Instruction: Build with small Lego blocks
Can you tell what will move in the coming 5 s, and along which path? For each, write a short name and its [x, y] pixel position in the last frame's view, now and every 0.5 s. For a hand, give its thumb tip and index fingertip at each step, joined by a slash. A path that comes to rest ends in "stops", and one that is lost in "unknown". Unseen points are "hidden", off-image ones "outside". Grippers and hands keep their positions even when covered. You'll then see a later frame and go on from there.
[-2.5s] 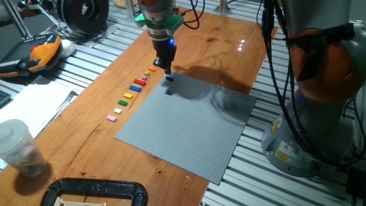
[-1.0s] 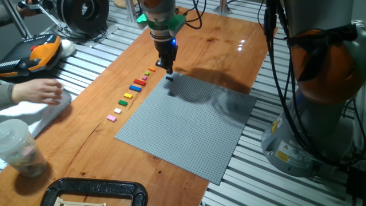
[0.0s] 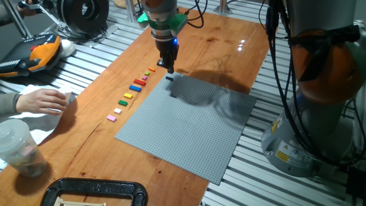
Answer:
white paper sheet: [36, 113] [37, 114] [37, 114] [43, 116] stops
human hand on the right: [55, 93]/[66, 98] [56, 94]/[68, 99] [57, 95]/[69, 100] [37, 89]/[43, 90] [14, 108]/[22, 113] [9, 114]/[17, 118] [3, 119]/[9, 120] [2, 119]/[8, 121] [1, 120]/[7, 121] [1, 120]/[5, 121] outside

